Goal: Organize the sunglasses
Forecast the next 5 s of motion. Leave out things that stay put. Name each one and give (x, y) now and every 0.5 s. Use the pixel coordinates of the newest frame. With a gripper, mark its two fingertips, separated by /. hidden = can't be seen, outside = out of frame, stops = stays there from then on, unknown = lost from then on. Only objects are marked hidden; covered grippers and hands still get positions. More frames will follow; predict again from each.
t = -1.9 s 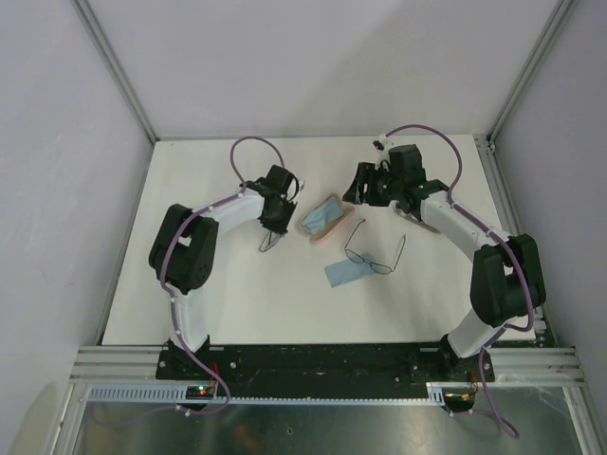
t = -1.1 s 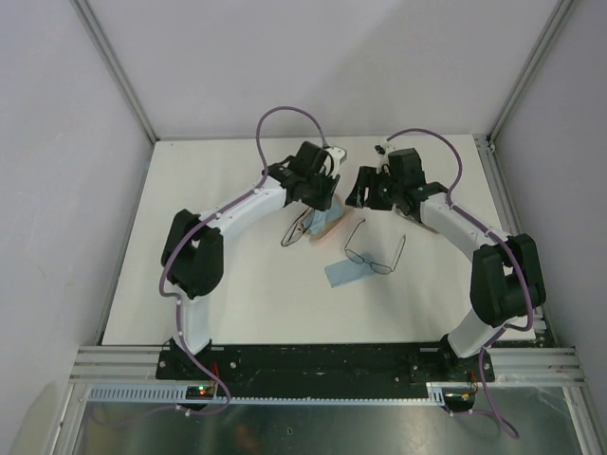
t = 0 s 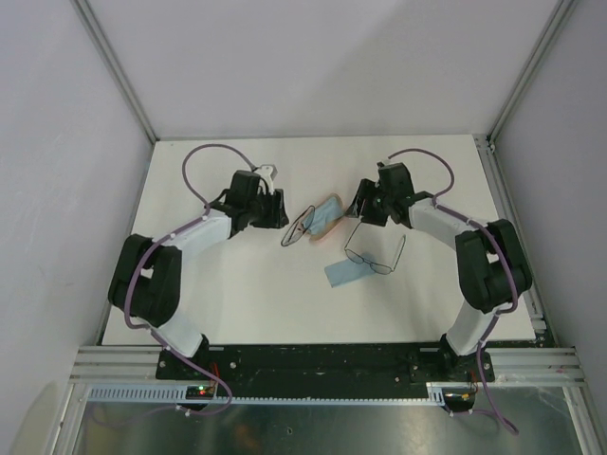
dark-framed glasses: (298, 227) (298, 227) (299, 227) (300, 222) (305, 211) (314, 212) (320, 217) (318, 217) (316, 221) (308, 233) (293, 257)
pink glasses case with blue lining: (325, 218) (325, 218) (325, 218) (324, 218) (324, 218) (325, 218) (325, 218) (322, 216) (319, 218) (311, 231) (297, 255)
robot's left gripper: (273, 220)/(288, 221) (283, 228)/(294, 230) (293, 229)/(298, 230) (297, 228)/(297, 228) (296, 216)/(297, 217) (320, 211)/(321, 212) (316, 218)/(316, 218) (312, 220)/(313, 220) (313, 222)/(314, 222) (306, 237)/(307, 237) (287, 261)/(287, 261)
robot's right gripper: (347, 214)/(361, 219) (344, 212)/(357, 218) (344, 212)/(356, 217) (344, 212)/(356, 217) (344, 211)/(356, 217) (348, 210)/(361, 216) (354, 206)/(367, 212) (353, 206)/(367, 212) (342, 209)/(358, 216) (330, 215)/(344, 222) (318, 241)/(332, 249)

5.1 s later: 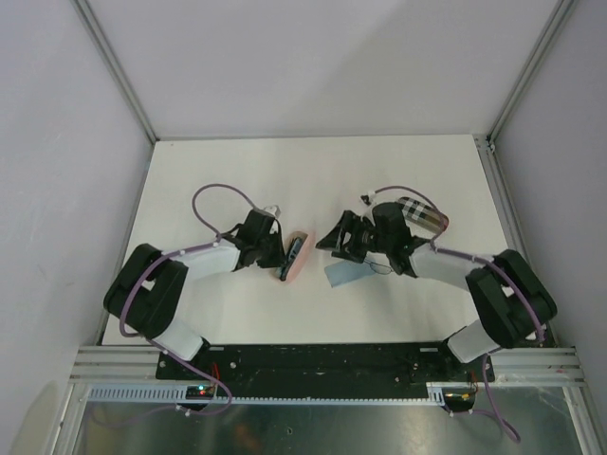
robot's left gripper: (286, 263)/(286, 263) (285, 265)/(285, 265) (286, 266)/(286, 266) (286, 266)/(287, 266) (287, 267)/(288, 267) (288, 267)/(289, 267) (288, 267)/(290, 267) (289, 263)/(293, 263) (290, 258)/(295, 258) (296, 256)/(300, 256) (300, 260)/(300, 260)
robot's right gripper: (317, 245)/(331, 253) (310, 269)/(322, 277) (301, 269)/(313, 279) (298, 264)/(308, 273) (294, 259)/(302, 267) (291, 256)/(299, 265) (292, 258)/(300, 266) (296, 259)/(304, 267) stops

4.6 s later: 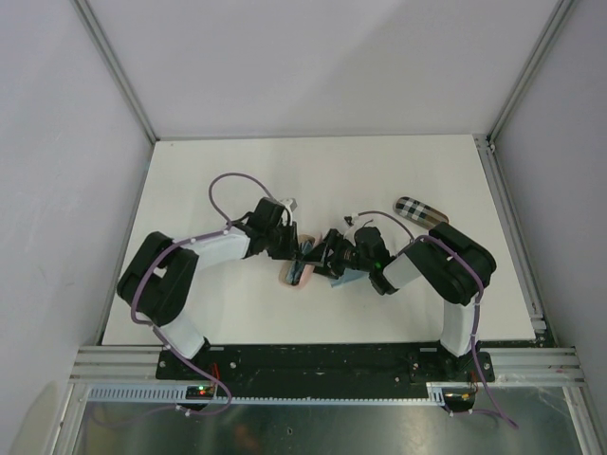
dark-framed glasses: (299, 263) (299, 262) (299, 261) (299, 261) (299, 259) (299, 254) (298, 250) (296, 250) (289, 253) hidden hidden
pink glasses case with blue lining: (301, 262) (301, 262) (301, 262) (301, 262) (301, 259) (301, 254) (302, 248) (301, 248) (296, 251) stops
robot's left gripper: (298, 258)/(302, 258) (299, 259)/(299, 259) (297, 255)/(297, 255) (294, 255)/(295, 255) (290, 248)/(299, 249) (276, 247)/(282, 246) (283, 255)/(287, 255) (287, 258)/(290, 258) (288, 258)/(291, 257) (279, 257)/(282, 257) (279, 257)/(281, 256)
robot's right gripper: (299, 259)/(308, 267) (299, 259)/(308, 267) (300, 260)/(308, 267) (301, 259)/(309, 267) (301, 259)/(310, 267) (301, 252)/(314, 258) (297, 250)/(312, 253) (292, 251)/(316, 249) (295, 258)/(321, 250) (287, 259)/(310, 249) (299, 241)/(299, 241)

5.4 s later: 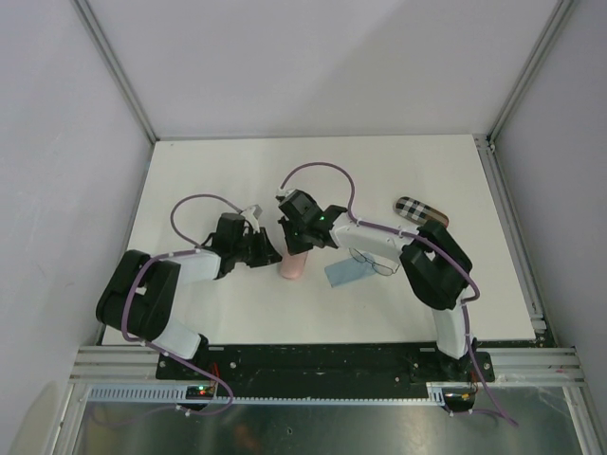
robot's right gripper: (291, 251)/(291, 251) (295, 250)/(295, 250) (301, 245)/(313, 242) (294, 242)/(322, 244) (293, 241)/(322, 247) (292, 245)/(321, 245) (282, 250)/(308, 242) (289, 254)/(307, 248) (289, 258)/(307, 253) (285, 262)/(302, 258) (289, 259)/(304, 260)

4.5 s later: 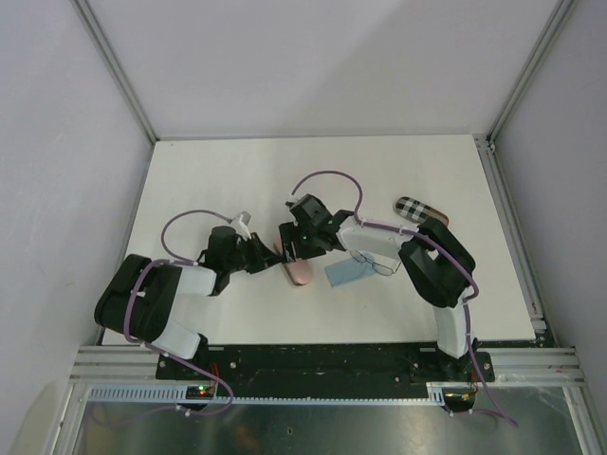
robot's left gripper: (279, 259)/(280, 258) (282, 257)/(282, 257) (279, 260)/(279, 260) (276, 262)/(276, 262) (273, 260)/(274, 260) (272, 257)/(276, 256) (279, 248)/(284, 247) (286, 248)/(289, 247) (283, 253)/(288, 251) (289, 253)/(292, 252) (290, 251)/(290, 250)

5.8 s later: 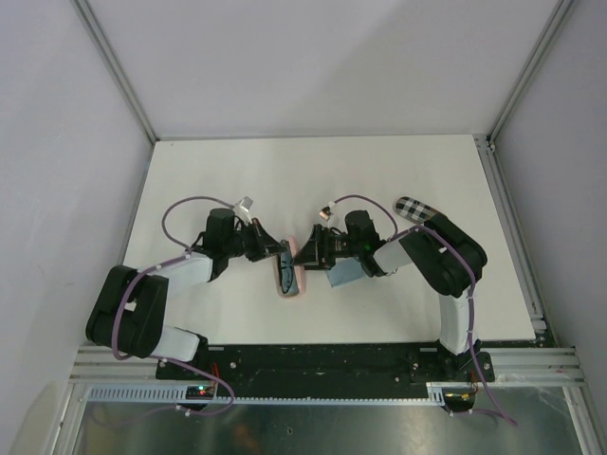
dark-framed glasses: (285, 268) (285, 268) (281, 269) (276, 271) (280, 255) (286, 241) (291, 236) (293, 246) (294, 267) (295, 279) (294, 282)
robot's left gripper: (285, 249)/(285, 249) (284, 251)/(284, 251) (278, 254)/(278, 254) (277, 256)/(277, 256) (279, 236)/(279, 236) (285, 228)/(285, 228) (288, 218)/(288, 218) (288, 236)/(288, 236) (289, 255)/(289, 255) (289, 257)/(289, 257) (288, 273)/(288, 273)

